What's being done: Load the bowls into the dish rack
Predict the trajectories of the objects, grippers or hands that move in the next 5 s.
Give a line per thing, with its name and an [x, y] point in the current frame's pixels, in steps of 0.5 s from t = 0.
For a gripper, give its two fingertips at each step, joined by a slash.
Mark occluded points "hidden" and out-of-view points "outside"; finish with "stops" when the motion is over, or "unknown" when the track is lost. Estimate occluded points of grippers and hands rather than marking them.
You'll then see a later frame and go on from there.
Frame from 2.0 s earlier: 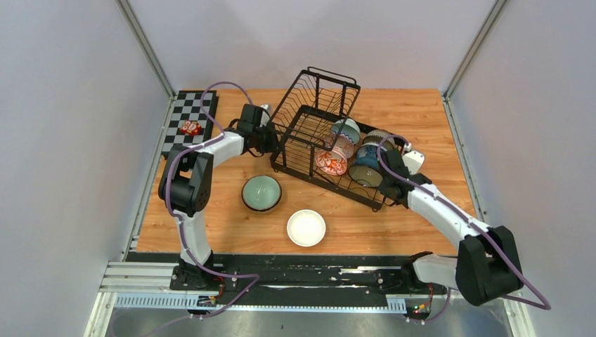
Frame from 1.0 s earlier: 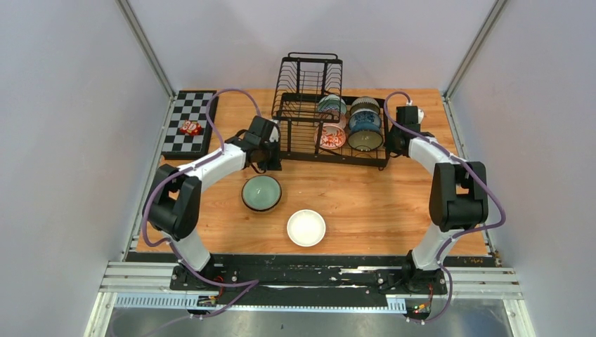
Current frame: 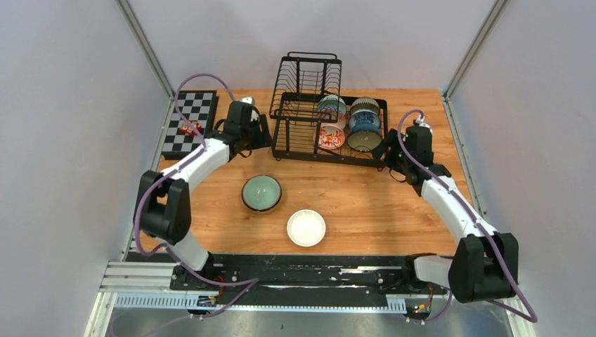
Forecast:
black wire dish rack: [327, 117] [327, 117] [327, 117] [326, 118] [324, 120] [327, 124] [331, 128] stops
robot's left gripper: [255, 143]/[271, 140] [268, 127]/[284, 124] [277, 131]/[282, 130] [279, 131]/[279, 131] [278, 141]/[279, 141] [286, 155]/[286, 155] [294, 162]/[294, 162] [293, 174]/[301, 174] [267, 149]/[279, 147] [261, 130]/[276, 127] [267, 121]/[281, 121]
robot's right gripper: [373, 151]/[390, 160] [352, 158]/[368, 169] [351, 153]/[363, 166] [353, 155]/[361, 164] [360, 158]/[360, 158] [370, 159]/[370, 159] [377, 154]/[378, 155] [377, 150]/[383, 153] [376, 153]/[389, 159] [367, 171]/[378, 177] [342, 173]/[355, 180]

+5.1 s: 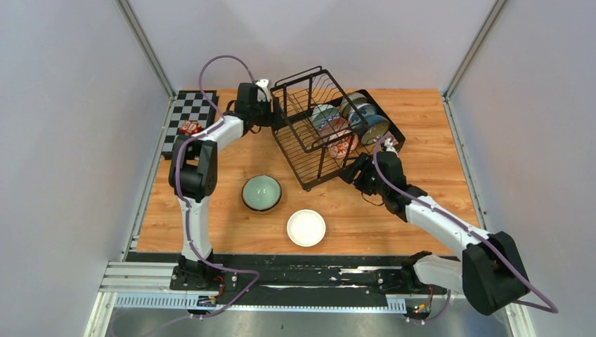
robot's left gripper: [269, 119]/[283, 120] [277, 117]/[284, 117] [279, 117]/[284, 118] [273, 125]/[279, 125] [276, 118]/[280, 118] [278, 118]/[283, 119] [276, 125]/[281, 126] [276, 125]/[279, 126] [275, 142]/[278, 142] [274, 150]/[274, 150] [274, 150]/[277, 150]
robot's right gripper: [339, 173]/[352, 180] [337, 165]/[347, 173] [333, 163]/[342, 170] [333, 163]/[343, 171] [333, 164]/[340, 170] [334, 165]/[340, 170] [335, 166]/[339, 169] [336, 166]/[340, 169] [351, 169]/[354, 171] [358, 165]/[360, 166] [359, 159]/[361, 159]

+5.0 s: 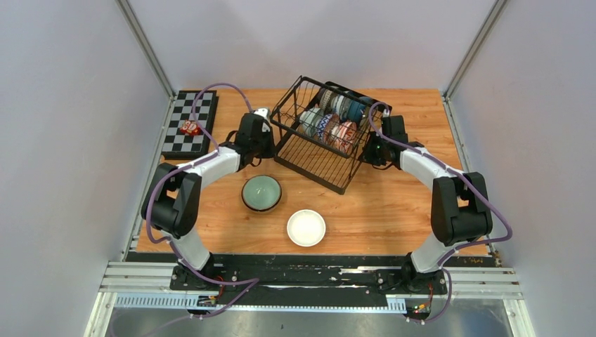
robot's left gripper: [274, 150]/[277, 150] [274, 148]/[282, 148] [278, 149]/[278, 149] [275, 151]/[275, 151] [276, 162]/[277, 162] [281, 171]/[282, 171] [282, 173]/[283, 173] [285, 174]/[285, 174] [292, 172]/[293, 172] [288, 173]/[300, 174] [271, 187]/[286, 189]
robot's right gripper: [359, 159]/[361, 159] [358, 158]/[360, 159] [358, 158]/[360, 159] [355, 151]/[357, 152] [356, 149]/[357, 149] [359, 149]/[360, 149] [359, 148]/[364, 149] [375, 143]/[397, 151] [383, 160]/[405, 169] [364, 192]/[384, 195] [335, 218]/[354, 215]

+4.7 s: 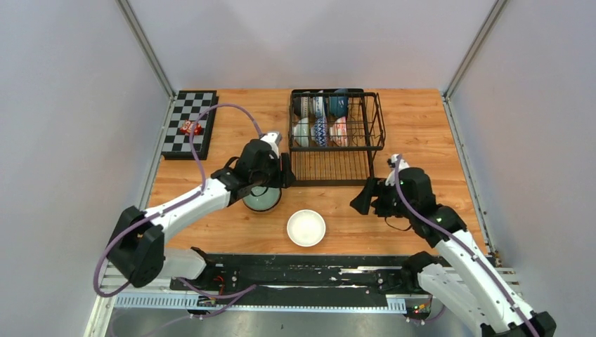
orange bowl with white interior: [305, 228] [305, 228] [305, 228] [304, 228] [304, 229] [304, 226] [303, 226] [306, 222] [308, 216] [306, 209] [305, 206]
robot's left gripper: [282, 177]/[296, 178] [268, 197]/[283, 199] [268, 214]/[283, 216] [273, 220]/[287, 222] [279, 227]/[293, 230] [285, 226]/[293, 226] [293, 226]/[293, 226] [300, 222]/[300, 222] [303, 214]/[303, 214] [301, 205]/[302, 206] [302, 202]/[302, 202]
robot's right gripper: [352, 202]/[371, 203] [330, 221]/[348, 218] [318, 220]/[331, 217] [318, 222]/[319, 221] [318, 220]/[319, 220] [320, 216]/[320, 216] [319, 215]/[320, 214] [321, 210]/[339, 202] [325, 215]/[348, 203] [314, 216]/[334, 203] [301, 219]/[320, 204]

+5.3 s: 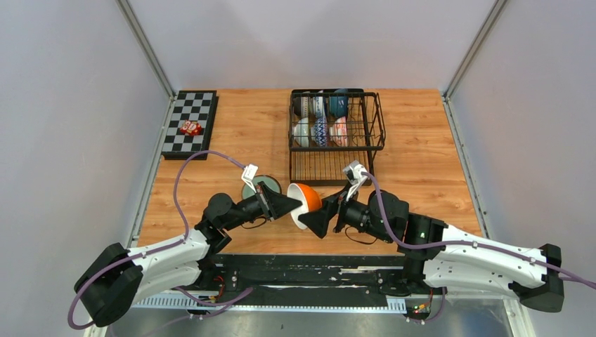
orange bowl with white interior: [304, 206] [304, 204] [303, 202] [305, 197] [315, 177] [323, 142] [325, 123] [318, 130] stops
robot's left gripper: [301, 201]/[301, 201] [301, 200]/[301, 200] [300, 199]/[301, 199] [297, 196]/[301, 199] [274, 169]/[289, 175] [246, 172]/[269, 181] [237, 182]/[261, 193] [236, 185]/[259, 197] stops
robot's right gripper: [299, 216]/[316, 202] [299, 214]/[315, 201] [301, 208]/[314, 199] [302, 204]/[316, 194] [311, 186]/[327, 174] [313, 158]/[332, 140] [320, 142]/[333, 121] [320, 150]/[323, 128] [318, 153]/[317, 131] stops

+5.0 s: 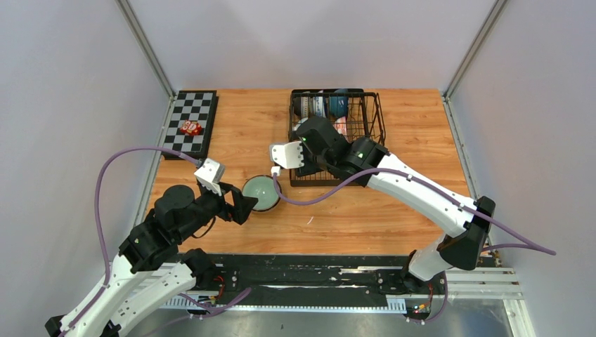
robot's left gripper: [234, 186]/[257, 197] [233, 185]/[257, 197] [233, 185]/[257, 197] [233, 185]/[257, 197] [232, 185]/[256, 196] [231, 186]/[256, 194] [234, 193]/[257, 195] [236, 193]/[249, 193] [239, 192]/[245, 191] [243, 190]/[244, 190] [250, 192]/[250, 192]
robot's right gripper: [317, 153]/[315, 132] [317, 154]/[315, 133] [317, 155]/[315, 132] [317, 158]/[315, 130] [318, 164]/[318, 131] [316, 158]/[330, 125] [324, 181]/[343, 151] [326, 199]/[342, 172] [322, 203]/[337, 176] [322, 205]/[336, 179] [318, 212]/[331, 191]

